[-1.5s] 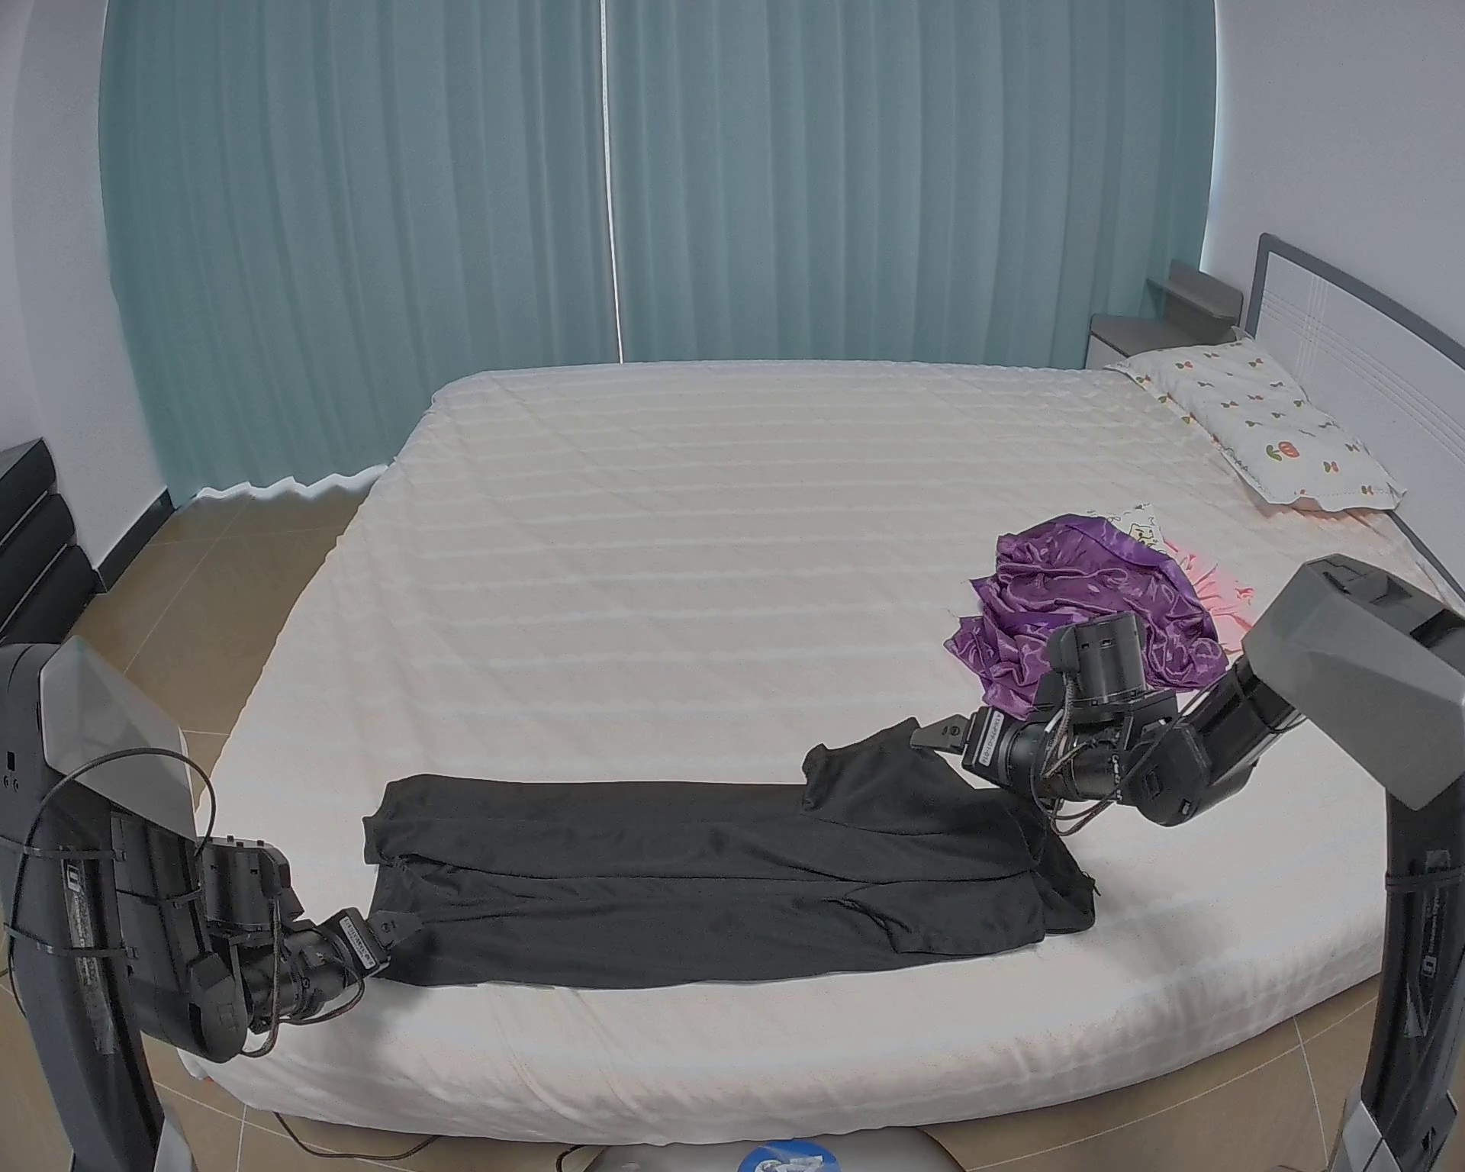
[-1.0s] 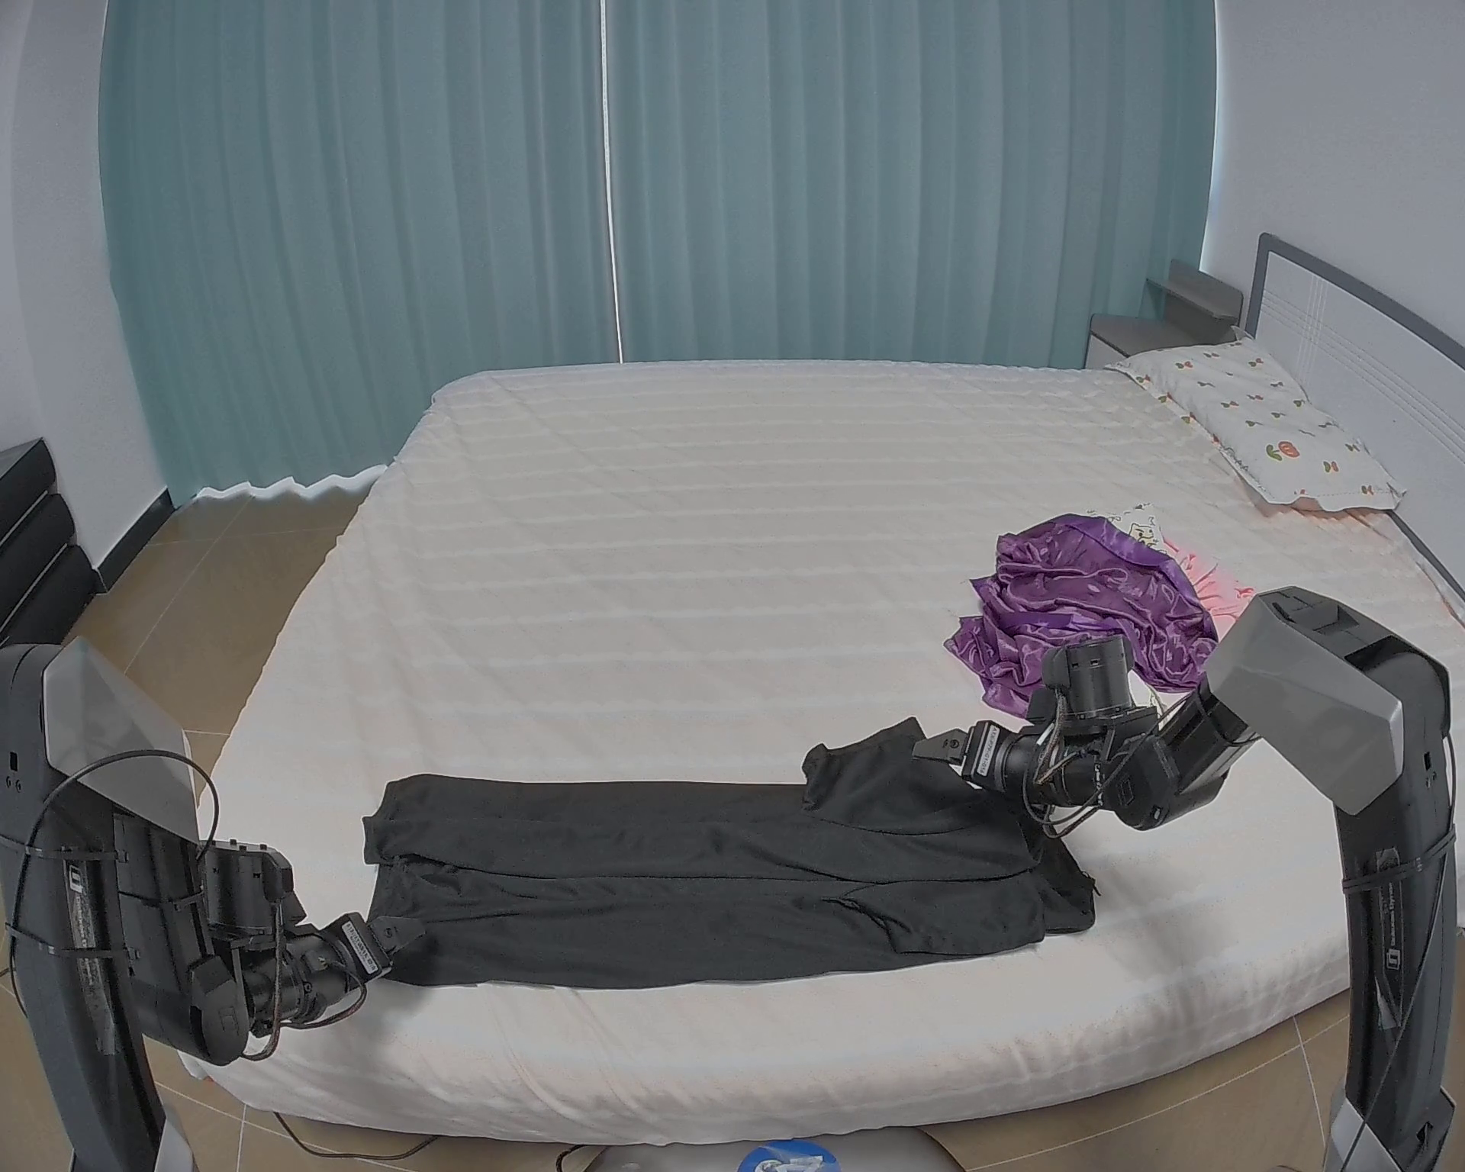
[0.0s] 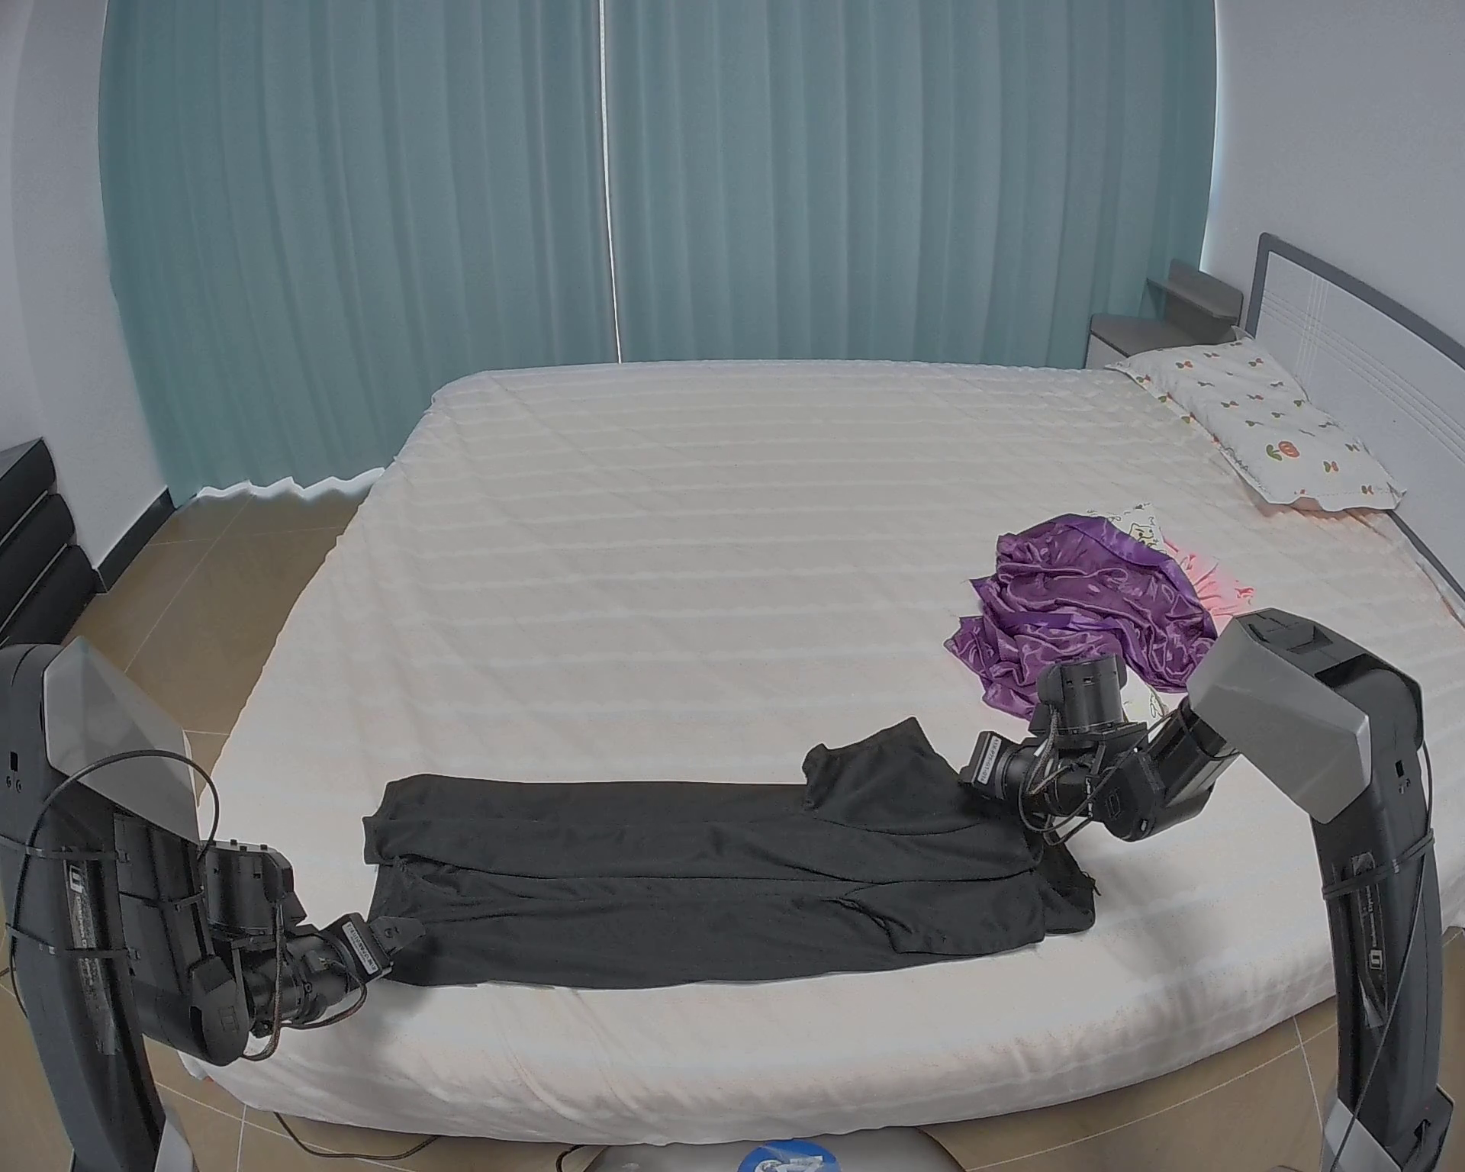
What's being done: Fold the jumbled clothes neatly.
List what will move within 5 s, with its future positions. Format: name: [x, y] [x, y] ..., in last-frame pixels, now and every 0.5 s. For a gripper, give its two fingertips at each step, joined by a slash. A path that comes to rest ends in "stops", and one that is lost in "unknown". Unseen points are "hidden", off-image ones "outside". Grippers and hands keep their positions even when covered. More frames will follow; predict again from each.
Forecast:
robot's left gripper: [350, 969]/[419, 927] [350, 969]/[419, 927] [350, 969]/[419, 927] [350, 969]/[419, 927] [350, 969]/[419, 927] [350, 969]/[419, 927] [350, 969]/[416, 923] [347, 969]/[415, 923] [355, 959]/[426, 916] [380, 948]/[387, 945] [362, 950]/[367, 947]
robot's right gripper: [966, 768]/[970, 770] [956, 760]/[1003, 784] [934, 756]/[986, 782] [973, 783]/[977, 785] [990, 798]/[994, 799] [995, 817]/[998, 818] [965, 800]/[1033, 831] [1001, 806]/[1074, 847] [1020, 824]/[1092, 872] stops

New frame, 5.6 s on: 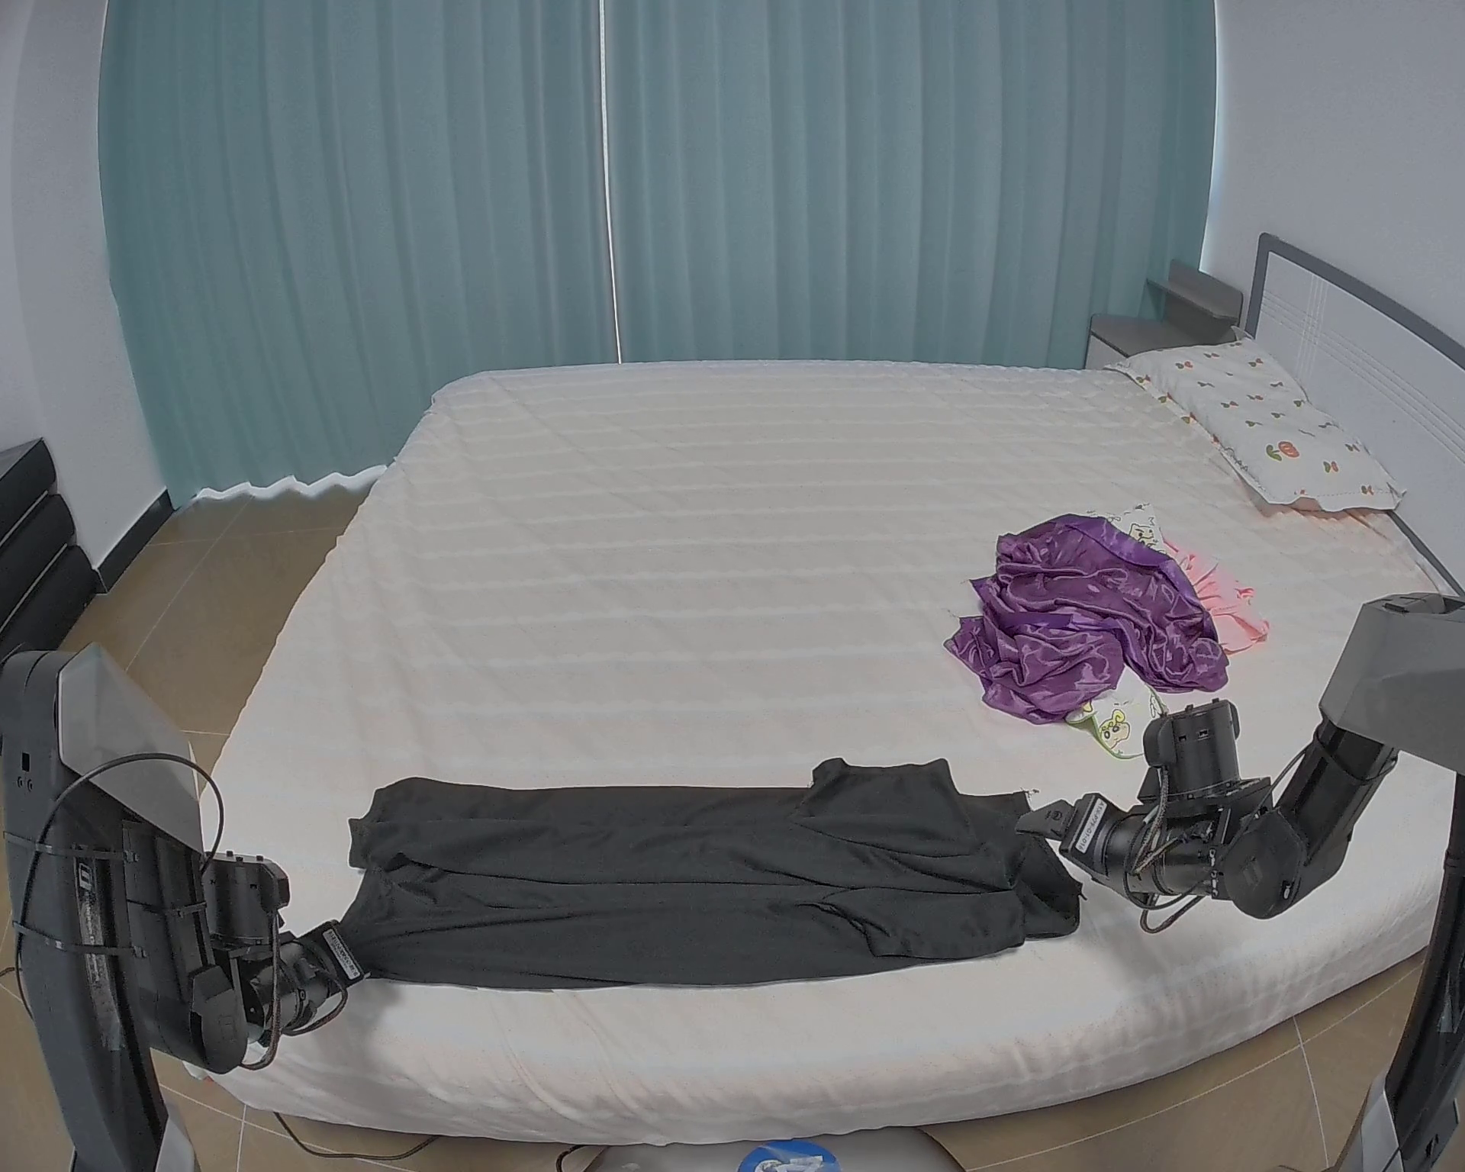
robot's left gripper: [339, 957]/[343, 955] [294, 935]/[371, 899] [369, 881]/[453, 856] [370, 884]/[437, 870] [382, 883]/[386, 882] [334, 893]/[412, 872] [336, 876]/[417, 851] [346, 838]/[429, 833] [347, 846]/[432, 844] [395, 869]/[426, 869] [395, 865]/[403, 865]

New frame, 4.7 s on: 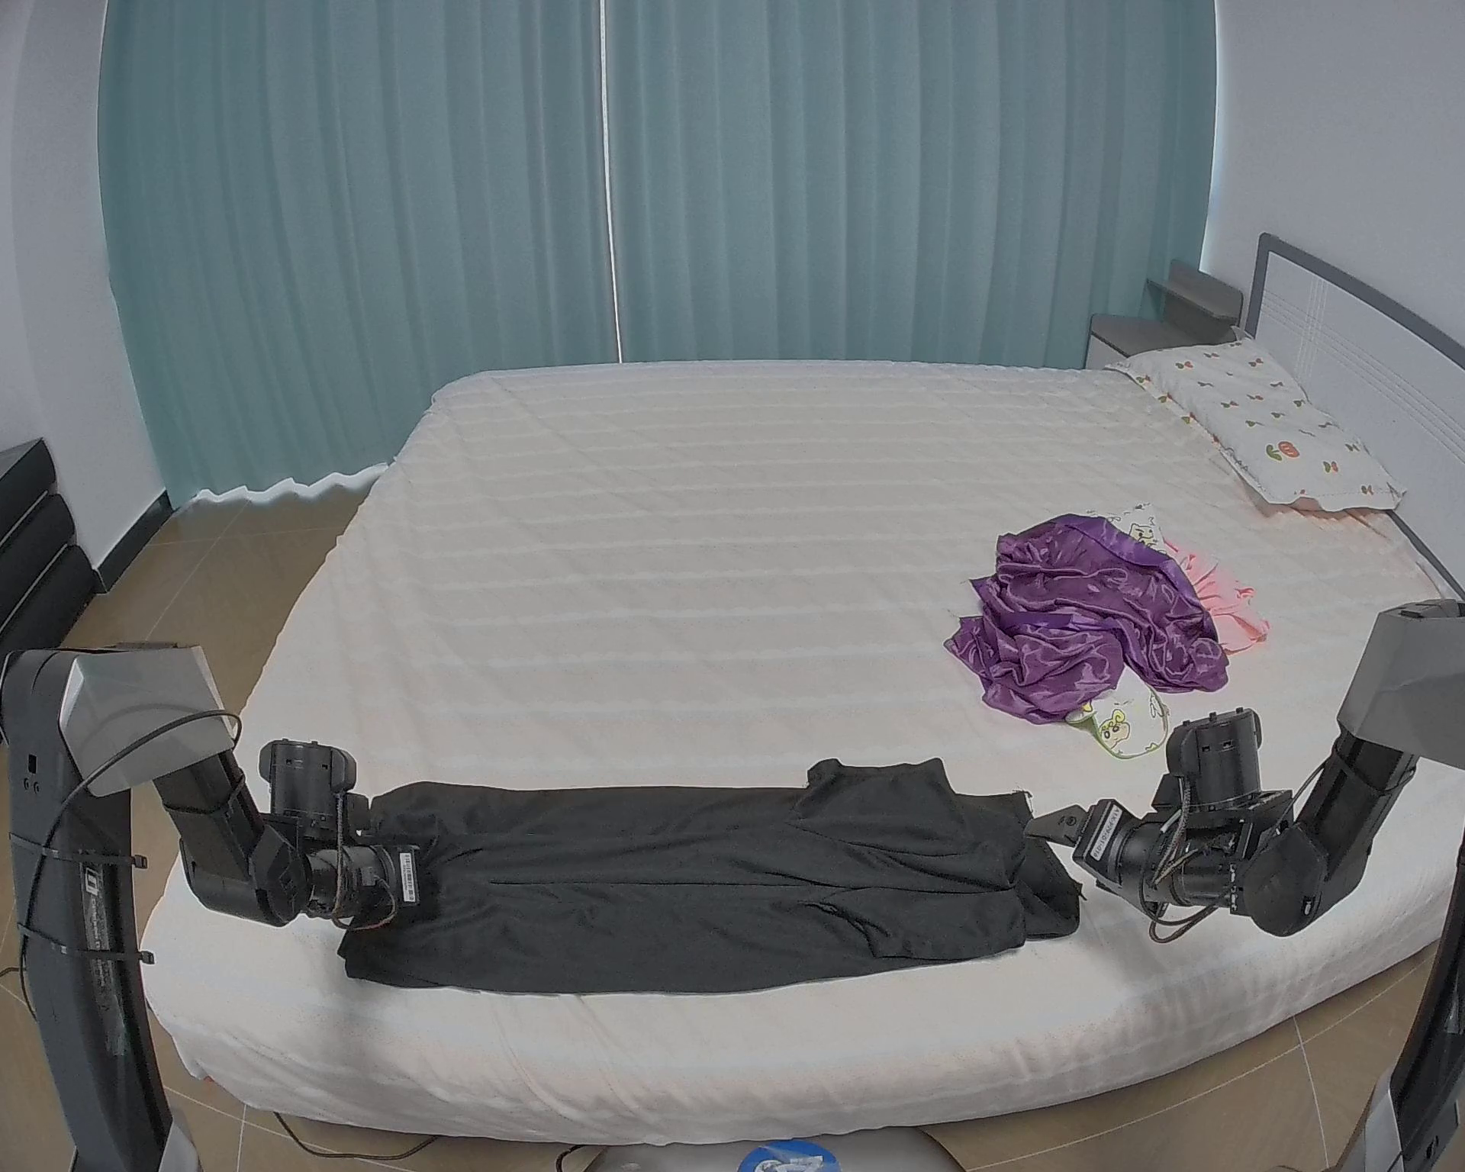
black garment: [712, 884] [707, 884] [707, 858] [707, 845] [666, 842] [618, 840] [557, 836] [522, 836] [502, 837] [515, 842] [514, 842]
robot's left gripper: [405, 872]/[412, 872] [391, 858]/[398, 858] [385, 840]/[393, 840] [393, 813]/[401, 813] [423, 815]/[431, 814] [470, 809]/[478, 809] [519, 791]/[528, 790] [569, 773]/[577, 771] [566, 780]/[634, 758] [505, 801]/[599, 755] [426, 839]/[506, 781]
robot's right gripper: [1033, 823]/[1101, 874] [1037, 815]/[1104, 866] [1039, 813]/[1106, 865] [1039, 810]/[1106, 863] [1039, 811]/[1106, 863] [1037, 812]/[1105, 864] [1033, 820]/[1102, 871] [1030, 826]/[1100, 876] [1027, 828]/[1096, 878] [1008, 828]/[1080, 878] [964, 828]/[1039, 874]

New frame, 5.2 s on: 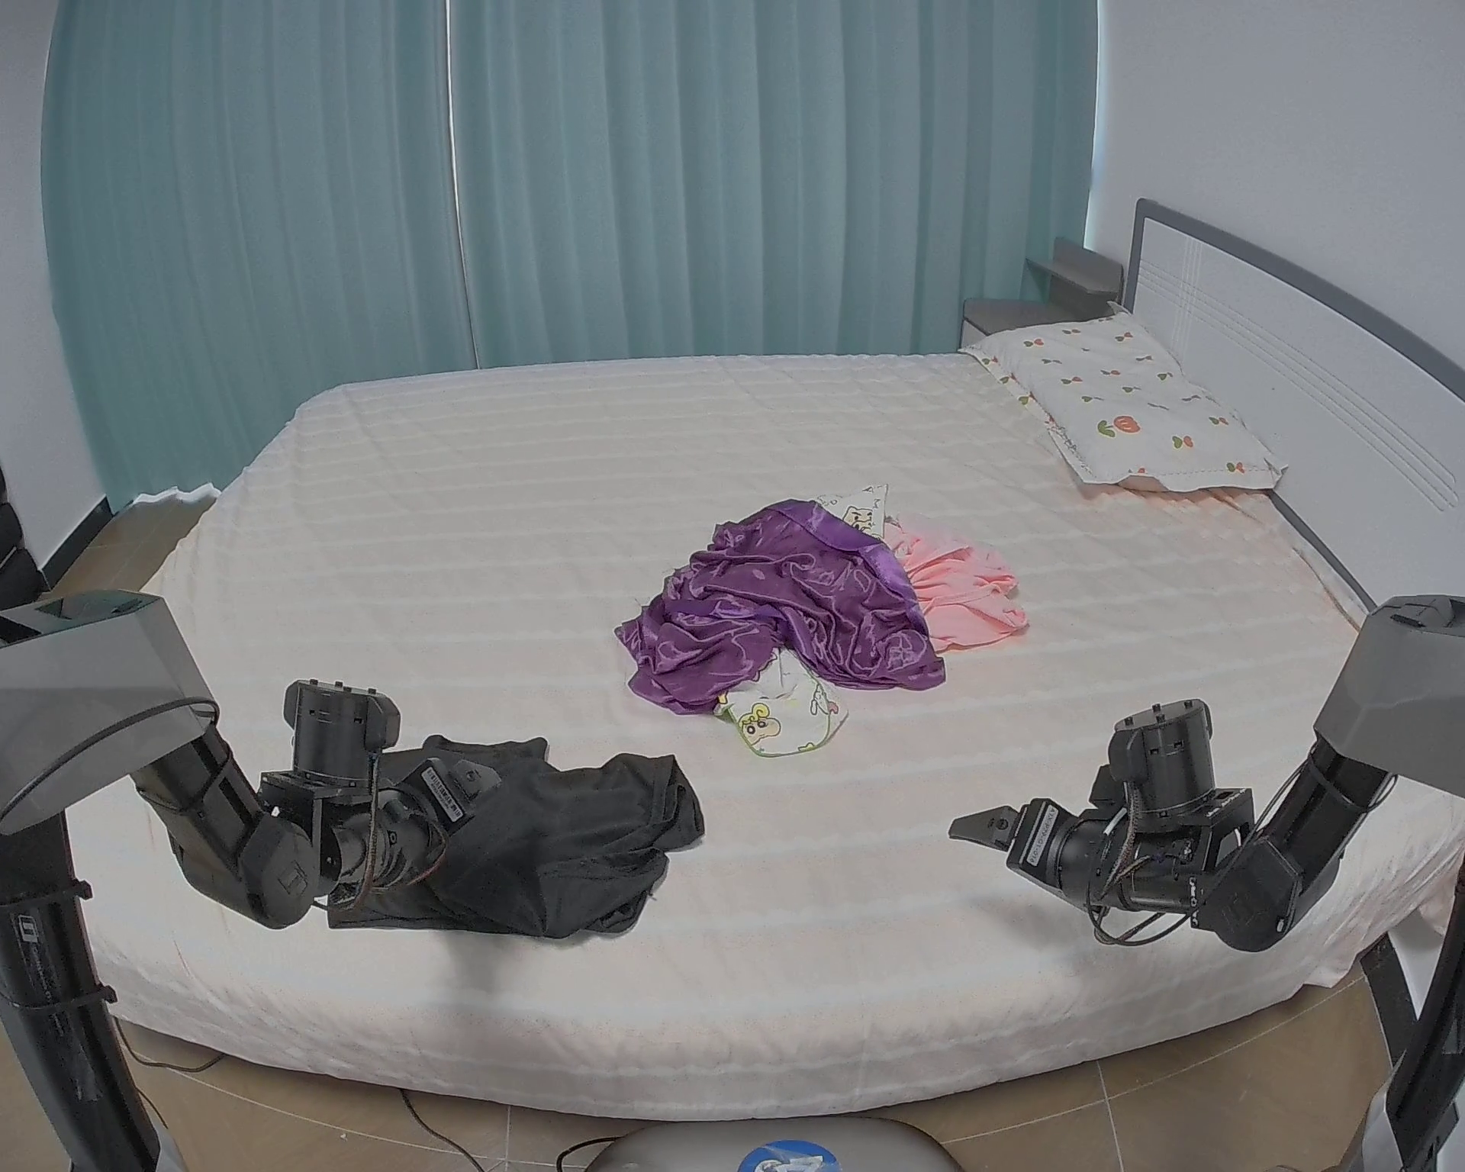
black garment: [513, 842] [586, 845] [684, 852] [761, 857] [776, 864] [776, 865] [779, 866] stops
robot's left gripper: [416, 841]/[490, 779] [396, 843]/[461, 775] [383, 848]/[442, 778] [382, 851]/[440, 780] [383, 865]/[443, 796] [385, 860]/[444, 791] [386, 871]/[445, 802] [388, 875]/[447, 808] [396, 885]/[456, 819] stops
robot's right gripper: [955, 822]/[1031, 868] [925, 824]/[1005, 868] [918, 827]/[999, 870] [904, 838]/[991, 876] [861, 874]/[958, 895] [838, 862]/[936, 883] [913, 878]/[918, 879] [972, 913]/[982, 913] [953, 816]/[1046, 837] [924, 750]/[1003, 790] [931, 776]/[953, 789]

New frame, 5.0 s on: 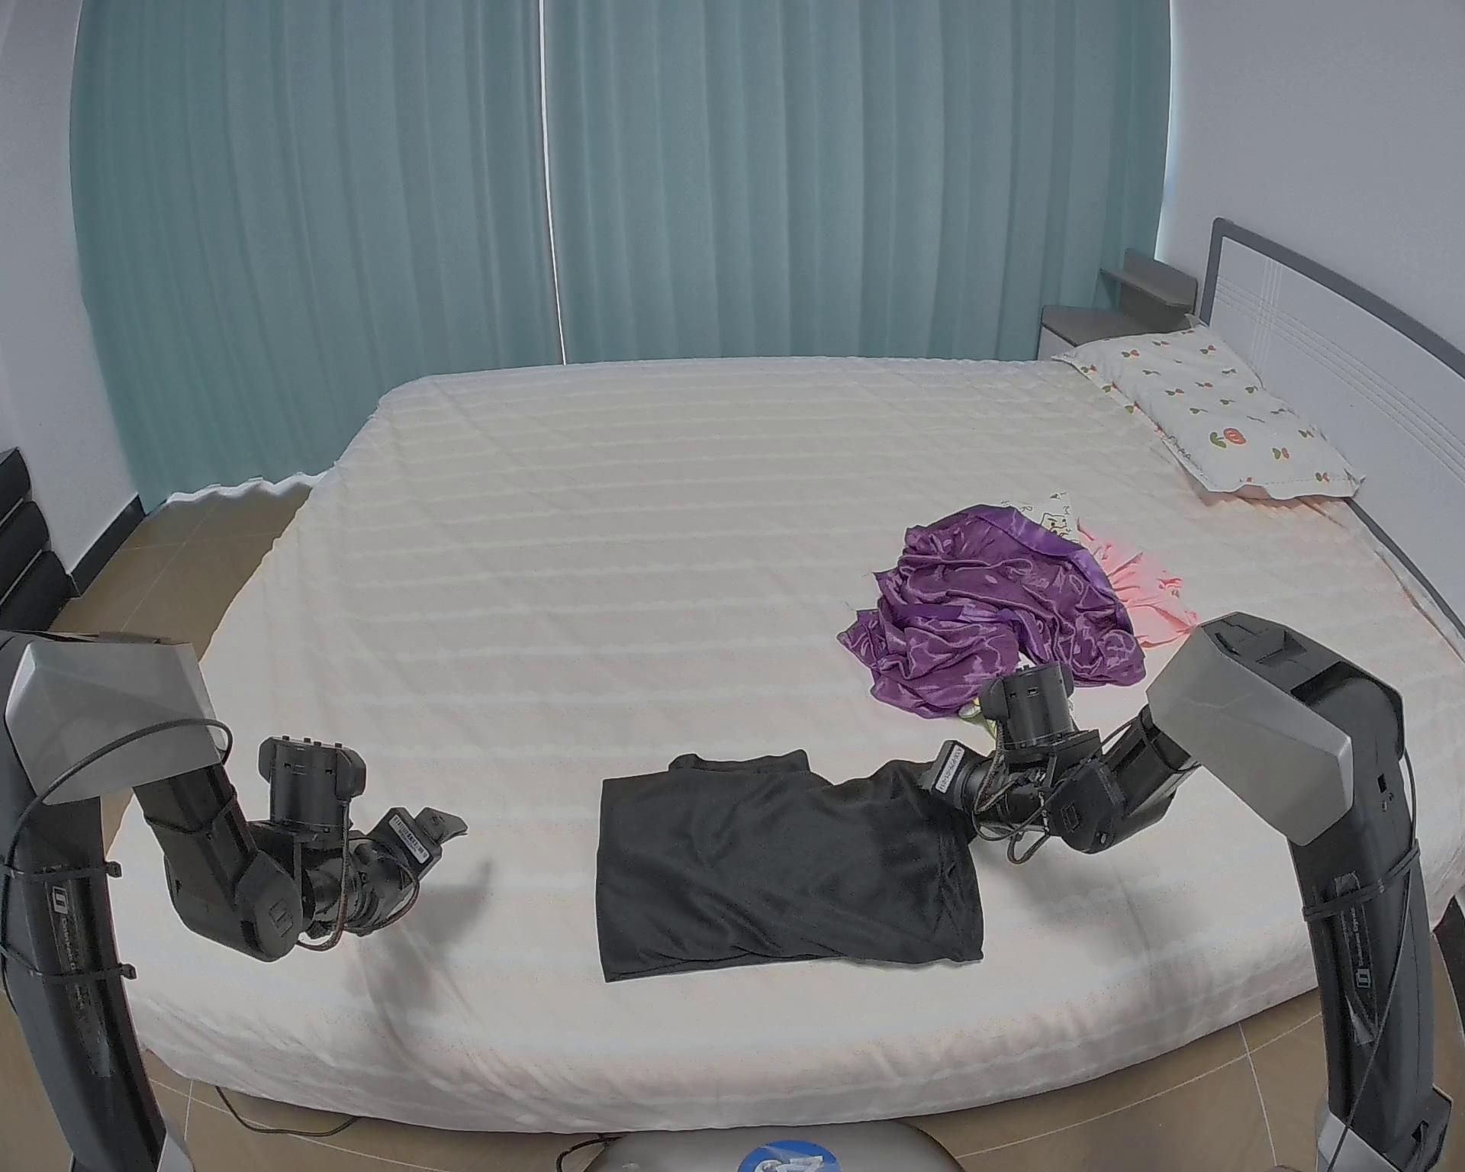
robot's right gripper: [931, 776]/[953, 789] [956, 746]/[960, 749] [971, 748]/[975, 752] [947, 732]/[994, 779] [950, 790]/[1019, 838] [942, 891]/[1014, 913] [980, 923]/[984, 924] [991, 928]/[995, 929] [958, 898]/[1032, 911] [936, 750]/[1007, 784] [928, 743]/[981, 773]

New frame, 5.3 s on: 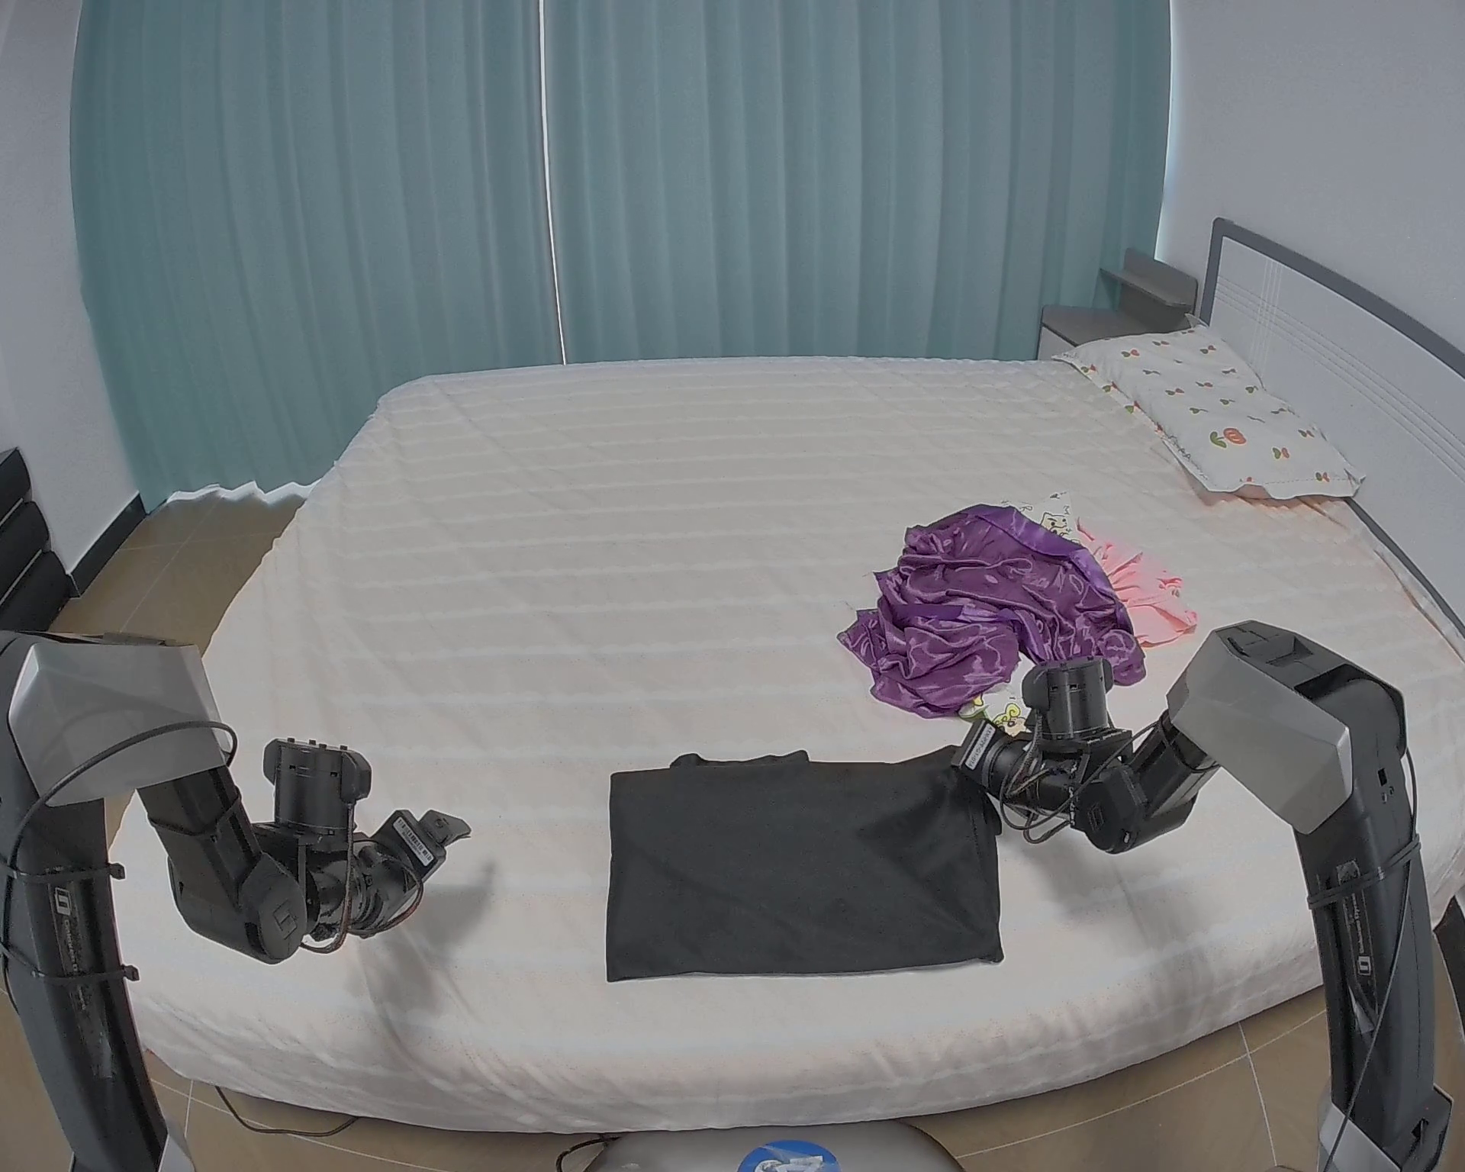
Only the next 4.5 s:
robot's right gripper: [962, 752]/[965, 754] [976, 749]/[979, 752] [962, 739]/[1001, 775] [952, 802]/[1020, 832] [911, 842]/[975, 856] [873, 844]/[938, 855] [902, 850]/[907, 850] [938, 841]/[943, 842] [931, 837]/[949, 840] [967, 812]/[1035, 833]

